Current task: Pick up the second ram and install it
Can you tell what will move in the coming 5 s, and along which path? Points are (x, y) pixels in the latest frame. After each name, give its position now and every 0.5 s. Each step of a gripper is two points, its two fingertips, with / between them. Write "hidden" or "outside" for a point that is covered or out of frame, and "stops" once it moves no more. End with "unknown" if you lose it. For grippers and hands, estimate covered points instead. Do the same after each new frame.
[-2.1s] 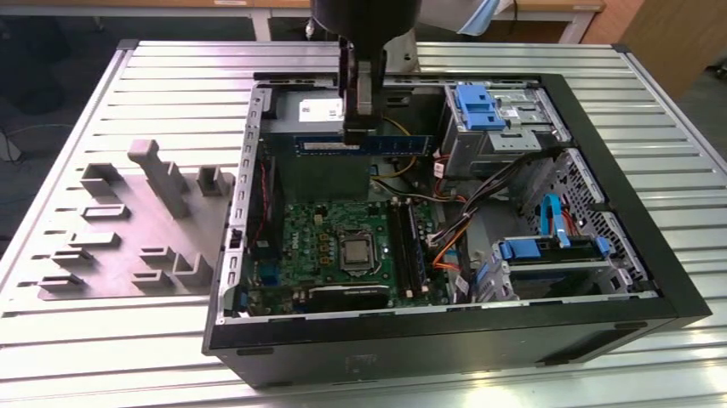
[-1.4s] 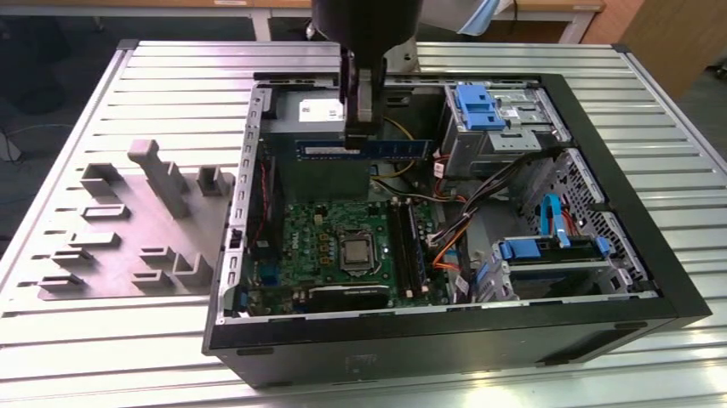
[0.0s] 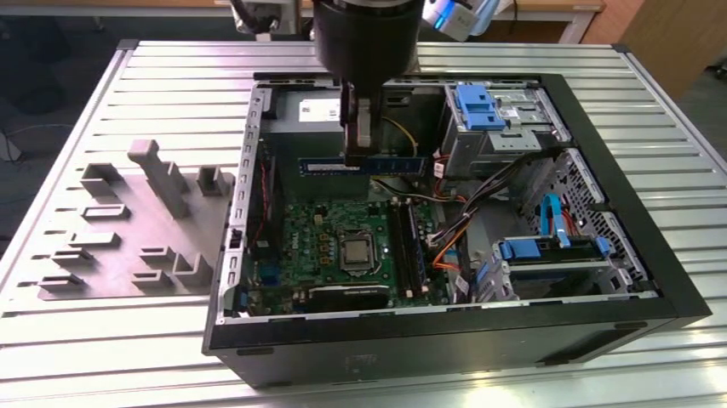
blue RAM stick: (362, 167) (362, 172) (361, 178) (360, 182) (363, 186) (366, 188) stops
gripper: (355, 179)/(355, 180) (355, 184)/(355, 185) (355, 189)/(355, 190) (355, 194)/(355, 195) (356, 198)/(356, 200) stops

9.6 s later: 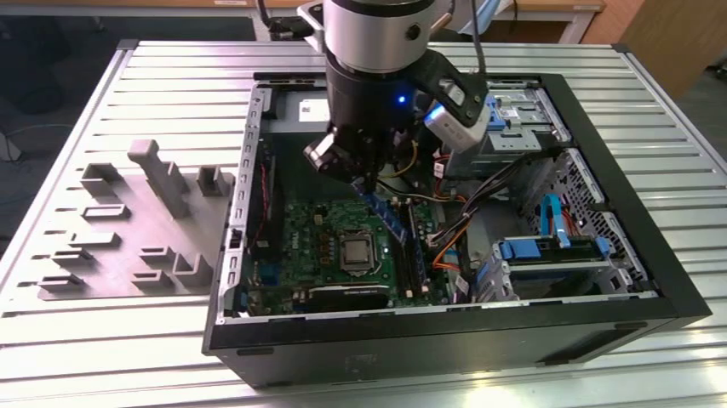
blue RAM stick: (370, 196) (370, 197) (370, 198) (370, 198) (370, 199) (369, 199) (369, 199) (371, 200) (379, 200) (387, 201) (397, 202)
gripper: (366, 203)/(365, 204) (367, 203)/(366, 204) (368, 204)/(366, 204) (368, 204)/(367, 205) (369, 205)/(367, 205) (369, 206)/(368, 206) (369, 207)/(368, 207) (370, 207)/(368, 207) (376, 207)/(374, 207) (387, 207)/(385, 207) (398, 207)/(397, 207)

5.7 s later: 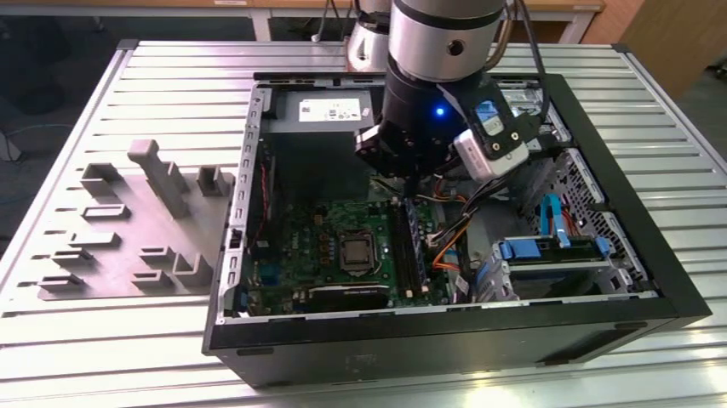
blue RAM stick: (410, 204) (410, 209) (410, 213) (409, 218) (409, 222) (409, 224) (408, 226) (408, 229) (408, 231) stops
gripper: (409, 207)/(407, 207) (408, 210)/(407, 210) (408, 214)/(406, 214) (407, 218)/(406, 218) (406, 221)/(405, 222) (406, 224)/(405, 224) (406, 225)/(404, 225) (405, 227)/(404, 227) (405, 229)/(403, 229) stops

